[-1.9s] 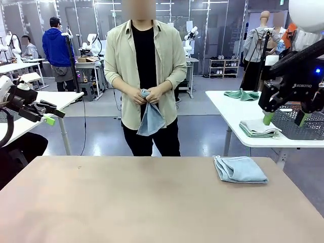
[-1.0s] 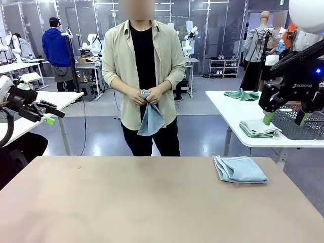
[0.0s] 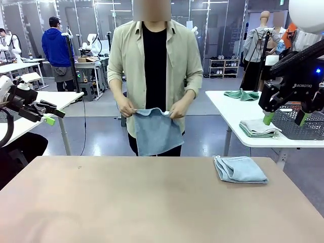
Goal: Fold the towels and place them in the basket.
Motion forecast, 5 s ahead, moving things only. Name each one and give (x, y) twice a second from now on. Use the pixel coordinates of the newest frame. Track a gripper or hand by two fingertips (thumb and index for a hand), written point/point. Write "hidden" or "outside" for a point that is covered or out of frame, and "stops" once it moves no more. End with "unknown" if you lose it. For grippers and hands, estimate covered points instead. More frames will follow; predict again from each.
light blue towel: (157, 131) (153, 157) (149, 184) (145, 205) stops
hand on the left: (136, 110)/(134, 113) (128, 129)/(127, 133) (121, 149)/(119, 153) (115, 166)/(114, 172) (116, 169)/(114, 173) (114, 168)/(109, 172) (129, 163)/(124, 168) (143, 158)/(139, 164) (157, 154)/(153, 160) (180, 146)/(174, 150) outside
hand on the right: (170, 112)/(171, 117) (173, 135)/(175, 141) (177, 158)/(180, 164) (180, 177)/(184, 182) (182, 174)/(186, 177) (189, 151)/(192, 158) outside outside outside outside outside
robot's left gripper: (55, 123)/(64, 115) (55, 123)/(64, 115) (55, 123)/(64, 115) (55, 123)/(64, 115) (55, 123)/(64, 115) (59, 121)/(69, 111) (67, 145)/(80, 128) (67, 168)/(78, 147) (57, 179)/(65, 158) (56, 177)/(67, 159) (49, 173)/(64, 155)
robot's right gripper: (295, 125)/(267, 123) (295, 125)/(267, 123) (295, 125)/(267, 123) (295, 125)/(267, 123) (295, 124)/(266, 123) (276, 111)/(253, 116) (227, 124)/(217, 138) (206, 155)/(204, 174) (211, 164)/(212, 184) (208, 169)/(212, 189) (207, 175)/(214, 196)

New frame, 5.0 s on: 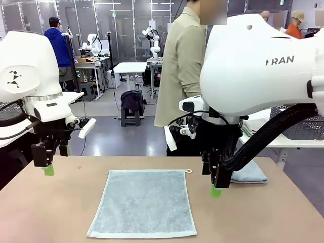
green towel: hidden hidden hidden hidden hidden hidden (231, 97) (230, 94) (229, 94) (251, 85) (250, 97)
hand on the left: outside outside outside outside outside outside (239, 88)/(239, 93) (244, 90)/(242, 95) (246, 85)/(244, 90) (266, 65)/(266, 70) (250, 86)/(249, 91)
hand on the right: outside outside outside outside outside outside (232, 76)/(234, 79) (232, 73)/(234, 76) (233, 72)/(235, 76) (248, 59)/(249, 63) outside
robot's left gripper: (49, 173)/(64, 155) (49, 174)/(64, 156) (56, 177)/(72, 159) (70, 201)/(86, 180) (76, 228)/(89, 202) (83, 232)/(93, 206) (84, 240)/(93, 215) outside/(93, 220) outside/(94, 221) outside/(95, 224) outside/(96, 223)
robot's right gripper: (207, 175)/(214, 196) (206, 175)/(214, 196) (204, 176)/(211, 197) (195, 190)/(200, 210) (194, 206)/(199, 230) (192, 215)/(196, 238) (193, 222)/outside (193, 222)/outside (192, 223)/outside stops

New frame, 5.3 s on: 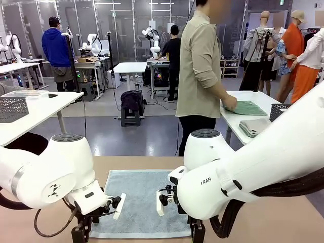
light blue towel: (144, 204) (144, 204) (144, 204) (144, 204) (144, 204) (144, 204) (144, 204) (144, 203) (143, 200) (142, 196) (141, 192)
green towel: (245, 108) (239, 107) (238, 107) (239, 107) (239, 107) (239, 105) (232, 98) (231, 96) (232, 100) stops
hand on the left: (235, 105)/(233, 110) (245, 101)/(243, 106) (253, 104)/(252, 109) (259, 108)/(257, 113) (246, 112)/(242, 116) (216, 117)/(214, 122) (204, 126)/(210, 129) (209, 125)/(214, 127) outside outside outside
hand on the right: outside outside outside outside (227, 97)/(232, 100) (227, 95)/(232, 98) (225, 84)/(231, 86) (227, 84)/(235, 85) (231, 95)/(236, 97) outside outside
robot's left gripper: outside/(96, 223) outside/(96, 223) outside/(97, 224) (92, 240)/(98, 226) (96, 230)/(97, 228) (97, 229)/(98, 228) (97, 229)/(98, 228) (97, 223)/(97, 222) (94, 211)/(95, 210) (95, 204)/(95, 203) (94, 197)/(94, 196)
robot's right gripper: (191, 227)/outside (191, 228)/outside (191, 229)/outside (192, 231)/(193, 241) (192, 233)/(192, 234) (192, 232)/(192, 233) (191, 232)/(192, 233) (191, 230)/(191, 231) (186, 215)/(186, 216) (182, 202)/(182, 203) (182, 194)/(182, 195)

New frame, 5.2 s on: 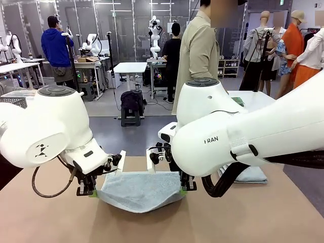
green towel: (232, 101) (232, 101) (232, 101) hidden hidden hidden hidden (260, 120) (260, 122) stops
hand on the left: outside outside outside outside outside outside outside (269, 122)/(265, 127) (269, 127)/(265, 133) (269, 132)/(266, 139) (266, 132)/(264, 137)
robot's left gripper: (93, 194)/(93, 193) (93, 194)/(94, 193) (94, 192)/(94, 191) (102, 180)/(102, 179) (107, 175)/(107, 174) (104, 169)/(104, 169) (105, 169)/(105, 169) (108, 171)/(108, 170) (110, 170)/(110, 169) (107, 172)/(107, 171) (109, 175)/(109, 171)
robot's right gripper: (183, 192)/(183, 193) (183, 192)/(184, 193) (184, 190)/(184, 191) (184, 179)/(184, 180) (180, 173)/(180, 174) (182, 170)/(182, 171) (181, 170)/(182, 171) (180, 172)/(181, 173) (181, 173)/(181, 173) (180, 173)/(180, 173) (179, 172)/(180, 176)

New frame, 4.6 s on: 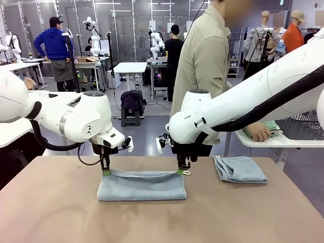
green towel: (260, 125) (259, 124) hidden (249, 114) (256, 121) (256, 121) (256, 121) (256, 121) (256, 121) hidden hidden
stack of folded grey and green towels: (260, 130) (259, 129) (251, 121) (250, 121) (257, 128) stops
dark grey perforated basket: (302, 122) (302, 122) (302, 122) (302, 122) (302, 122) (302, 122) (302, 122) (302, 122) (302, 122) (299, 119) (285, 113)
hand on the left: (269, 133)/(266, 140) (266, 132)/(263, 137) (253, 124)/(252, 129) (256, 122)/(252, 127) (263, 128)/(262, 134) (245, 127)/(241, 133) (244, 126)/(241, 133) (257, 125)/(256, 132) (263, 124)/(261, 130) (261, 128)/(259, 134) (260, 129)/(257, 134)
hand on the right: outside outside outside outside (248, 111)/(252, 114) outside outside outside (296, 109)/(303, 111) outside outside
robot's left gripper: (107, 173)/(107, 172) (110, 175)/(110, 169) (113, 168)/(112, 155) (109, 158)/(109, 145) (80, 138)/(85, 126) (66, 131)/(73, 120) (50, 126)/(58, 118) stops
robot's right gripper: (180, 173)/(180, 173) (179, 171)/(180, 176) (175, 157)/(177, 171) (177, 149)/(177, 163) (185, 126)/(173, 136) (206, 150)/(185, 155) (200, 157)/(180, 156) (202, 157)/(181, 158) (202, 159)/(180, 157) (198, 175)/(178, 172) (196, 184)/(174, 180)

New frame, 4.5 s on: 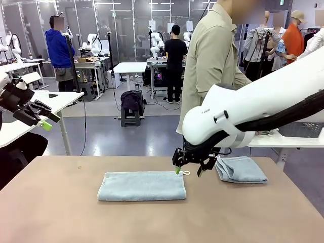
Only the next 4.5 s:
dark grey perforated basket: (299, 119) (285, 113) (272, 106) (265, 105) (263, 105) (260, 105) stops
hand on the left: (261, 128)/(259, 134) (260, 129)/(257, 134) (259, 130)/(255, 135) outside outside (265, 84)/(268, 88) outside outside outside (221, 113)/(217, 119)
hand on the right: outside outside outside (241, 91)/(245, 93) outside (241, 90)/(235, 96) stops
robot's right gripper: (198, 175)/(178, 172) (196, 184)/(174, 180) (191, 185)/(170, 180) (190, 184)/(170, 179) (189, 186)/(170, 182) (188, 187)/(172, 183) (186, 188)/(173, 185) (185, 187)/(175, 185) (180, 187)/(180, 187) (180, 187)/(179, 187)

